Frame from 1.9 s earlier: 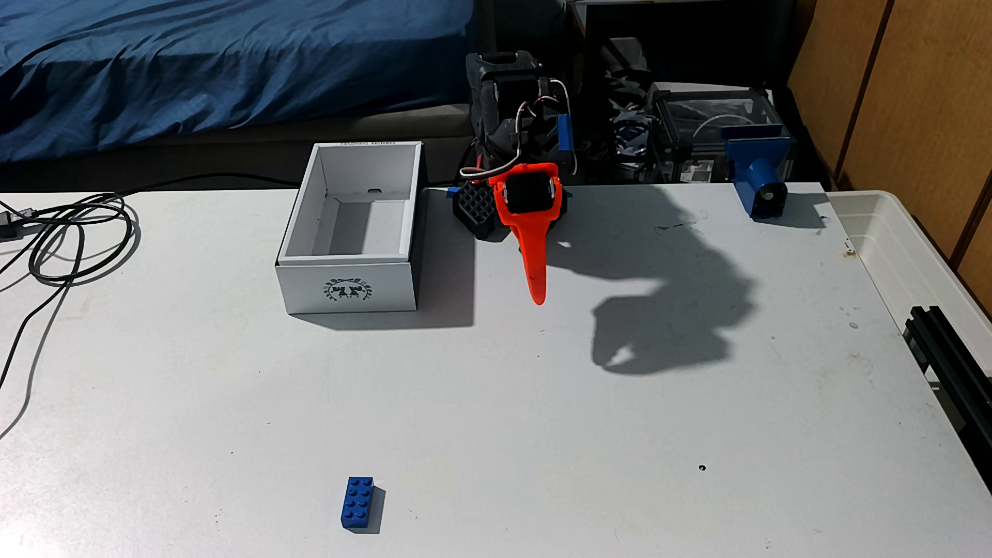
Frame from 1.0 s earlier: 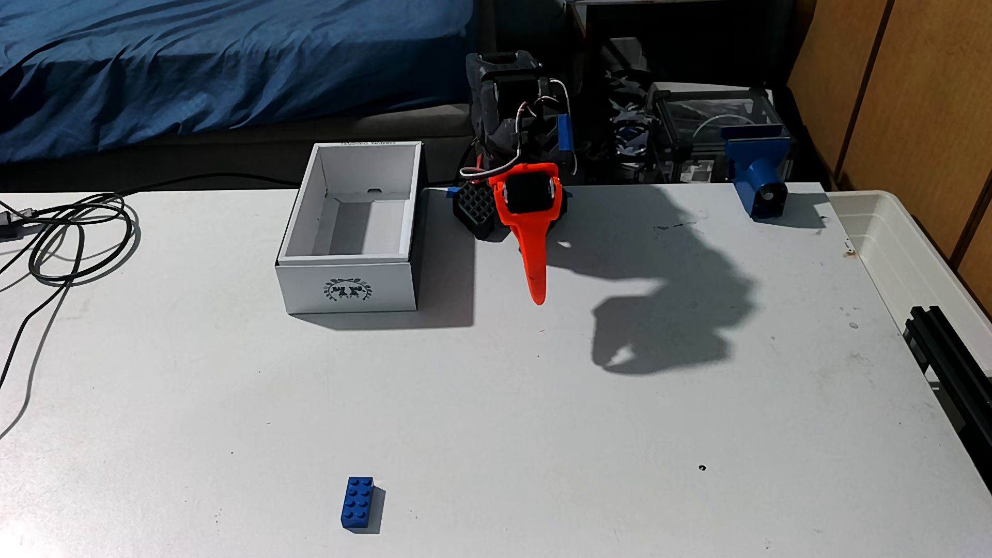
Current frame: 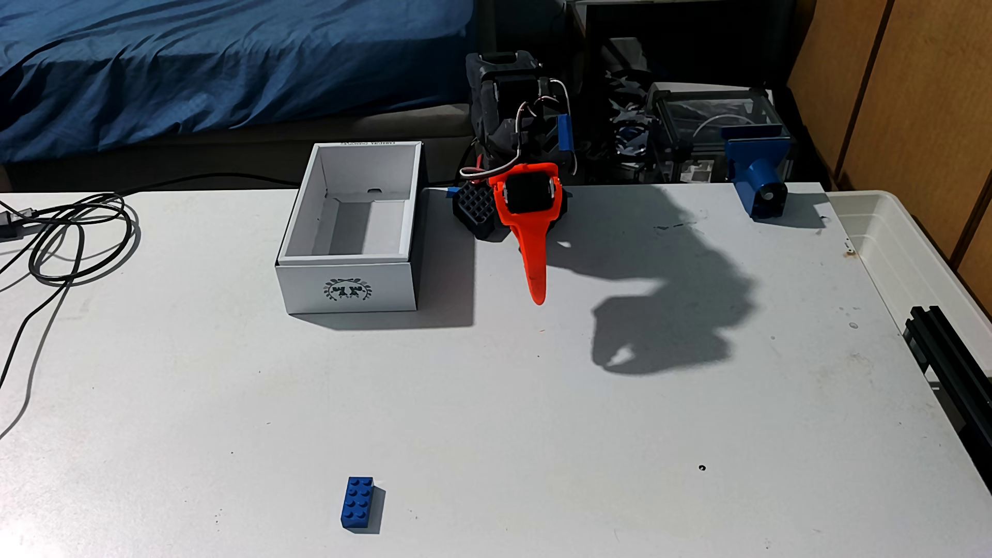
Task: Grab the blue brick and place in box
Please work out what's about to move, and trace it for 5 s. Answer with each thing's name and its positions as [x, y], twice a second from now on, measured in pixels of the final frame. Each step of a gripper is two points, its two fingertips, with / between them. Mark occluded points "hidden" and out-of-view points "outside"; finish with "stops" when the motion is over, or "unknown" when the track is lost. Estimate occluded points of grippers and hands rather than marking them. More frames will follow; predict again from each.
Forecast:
gripper: [541, 304]/[541, 304] [541, 304]/[541, 304] [541, 304]/[541, 304] [541, 304]/[541, 304] [541, 304]/[541, 304] [541, 304]/[541, 304] [541, 304]/[541, 304] [544, 303]/[544, 303] [561, 218]/[561, 218] outside outside

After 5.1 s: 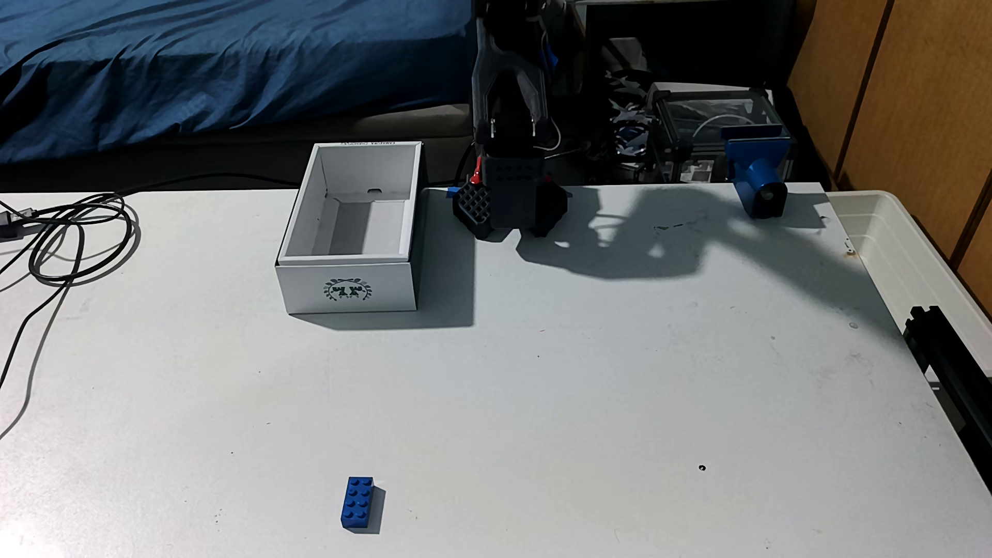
gripper: outside [472, 68]/[472, 68] [418, 164]/[418, 164] [352, 223]/[352, 223] [264, 207]/[263, 207] [295, 248]/[295, 248] [338, 344]/[338, 344] [313, 375]/[312, 375] [335, 415]/[282, 409] [365, 457]/[284, 453] [383, 504]/[302, 505]

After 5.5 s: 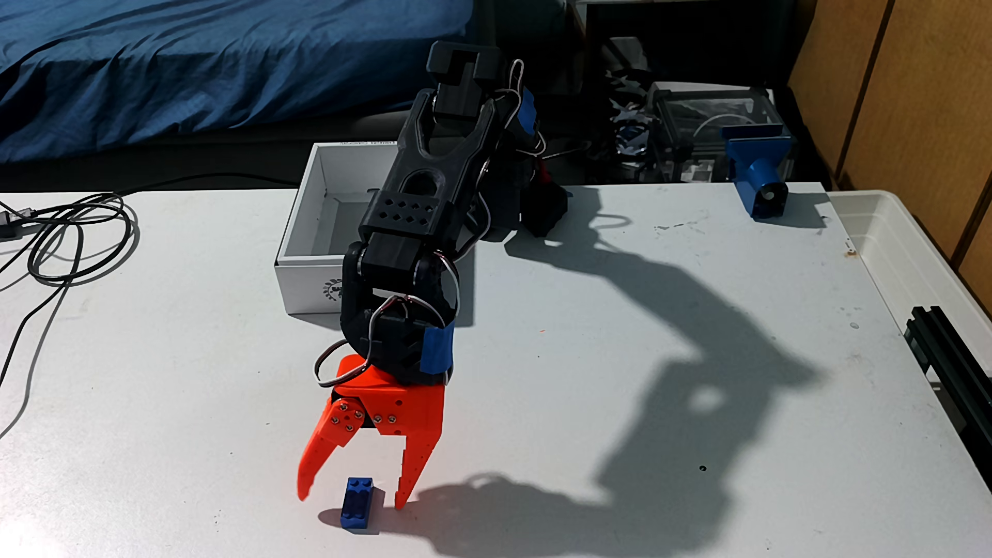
blue toy brick: [357, 502] [357, 502] [357, 502] [356, 502] [356, 502] [355, 502] [358, 491] [332, 392] [271, 239] [314, 200] [341, 177]
gripper: [392, 514]/[328, 516] [392, 514]/[341, 515] [385, 509]/[350, 509] [380, 508]/[345, 507] [371, 505]/[348, 504] [366, 502]/[354, 502] [370, 495]/[359, 495] [345, 385]/[333, 385] [279, 230]/[268, 229] [330, 166]/[321, 165] [344, 177]/[334, 176]

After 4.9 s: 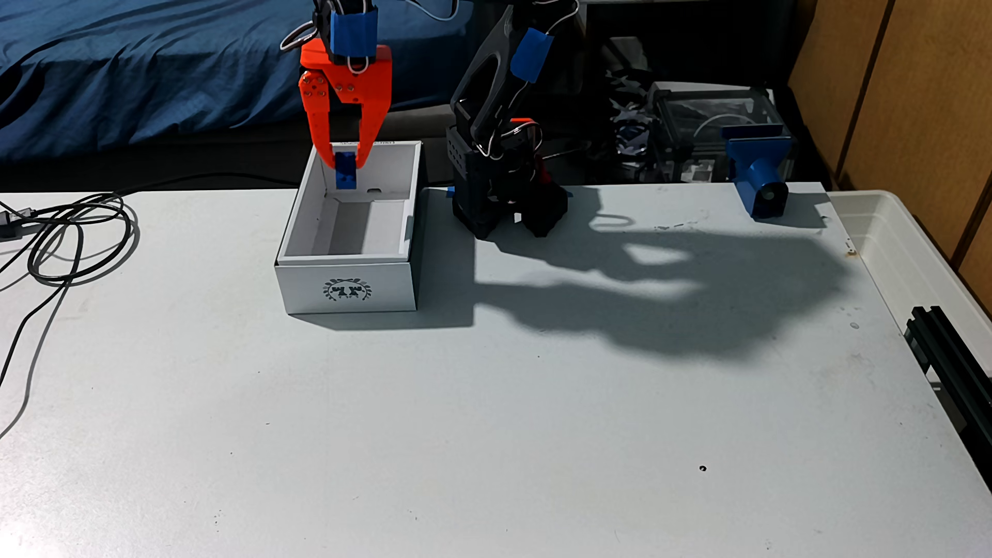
blue toy brick: [346, 171] [342, 200] [350, 238] [352, 246] stops
gripper: [351, 170]/[341, 170] [338, 199]/[329, 199] [345, 206]/[318, 206] [319, 165]/[314, 164] [229, 102]/[228, 102] [226, 137]/[226, 137] [416, 228]/[416, 228] [517, 290]/[517, 290] [528, 281]/[528, 281] [533, 260]/[533, 260] [532, 296]/[532, 296]

